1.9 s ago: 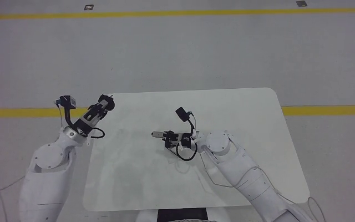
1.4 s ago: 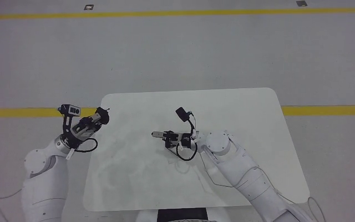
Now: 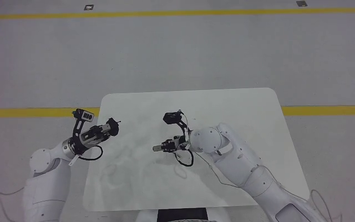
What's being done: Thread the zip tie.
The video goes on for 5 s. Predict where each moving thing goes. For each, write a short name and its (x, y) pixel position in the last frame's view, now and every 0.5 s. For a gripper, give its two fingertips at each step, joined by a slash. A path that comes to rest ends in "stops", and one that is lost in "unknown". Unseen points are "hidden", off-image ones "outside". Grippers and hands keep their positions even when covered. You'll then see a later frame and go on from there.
robot's right gripper: (152, 149)/(176, 143) (155, 155)/(179, 142) (157, 157)/(179, 139) (160, 158)/(180, 138) (163, 160)/(182, 139) (168, 160)/(181, 143) (172, 154)/(175, 151) (172, 154)/(176, 149) (173, 153)/(176, 150) stops

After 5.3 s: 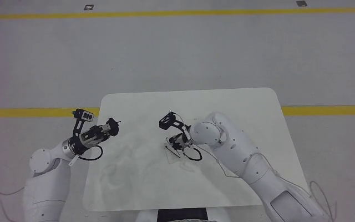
black zip tie: (110, 127) (110, 127) (111, 124) (107, 120) (105, 118) (105, 117) (113, 119) (120, 120) (125, 121) (128, 121) (128, 122)
black zip tie: (172, 147) (165, 139) (156, 124) (153, 118) (150, 115) (150, 113) (146, 104) (141, 100) (136, 102) stops
robot's left gripper: (118, 123)/(117, 123) (118, 123)/(117, 123) (118, 120)/(118, 120) (111, 114)/(111, 114) (111, 114)/(111, 114) (111, 114)/(111, 114) (121, 116)/(121, 116) (128, 116)/(128, 115) (131, 115)/(131, 115) (135, 116)/(135, 116) (135, 116)/(135, 116)
robot's right gripper: (171, 146)/(171, 145) (163, 137)/(163, 137) (156, 123)/(156, 123) (150, 114)/(150, 114) (150, 114)/(150, 114) (150, 114)/(150, 114) (145, 102)/(146, 102) (139, 100)/(139, 99) stops

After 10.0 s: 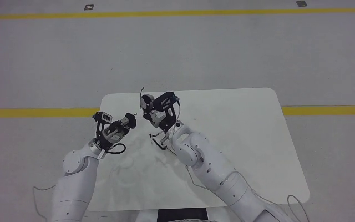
black zip tie: (140, 98) (138, 100) (136, 102) stops
robot's right gripper: (140, 98)/(140, 97) (138, 99)/(138, 99) (136, 100)/(136, 100) (135, 102)/(136, 101) stops

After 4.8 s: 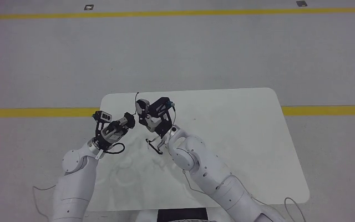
black zip tie: (126, 120) (126, 120) (126, 120) (126, 120) (126, 120) (126, 121) (126, 121) (126, 121) (125, 120) (122, 117) (119, 114)
black zip tie: (135, 103) (135, 105) (134, 106) (134, 107) (135, 109) (135, 110) (136, 111) (136, 111) (135, 110) (130, 106) (126, 102)
robot's left gripper: (133, 115)/(133, 115) (133, 115)/(133, 115) (133, 115)/(133, 115) (133, 115)/(133, 115) (133, 115)/(133, 115) (133, 115)/(133, 115) (133, 115)/(133, 115) (133, 115)/(133, 115) (133, 115)/(133, 115) (133, 114)/(133, 114) (125, 111)/(125, 110)
robot's right gripper: (135, 103)/(135, 102) (135, 104)/(135, 104) (133, 106)/(134, 106) (132, 108)/(132, 108) (134, 108)/(135, 108) (134, 111)/(134, 110) (135, 111)/(136, 111) (136, 111)/(137, 110) (132, 113)/(143, 106) (149, 110)/(162, 102) (147, 116)/(175, 98)

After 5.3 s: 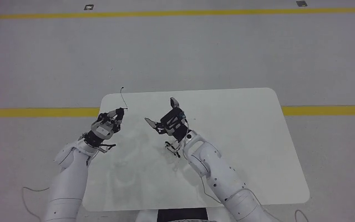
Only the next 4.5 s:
black zip tie: (124, 100) (126, 105) (126, 104) (124, 103) (124, 103) (124, 103) (124, 103) (123, 104) (125, 106) (128, 109)
robot's right gripper: (144, 121)/(172, 98) (138, 127)/(163, 101) (133, 129)/(159, 103) (130, 130)/(157, 102) (129, 123)/(145, 106) (128, 118)/(135, 110) (127, 116)/(132, 110) (130, 113)/(130, 113) (132, 114)/(132, 114) (137, 116)/(137, 116)

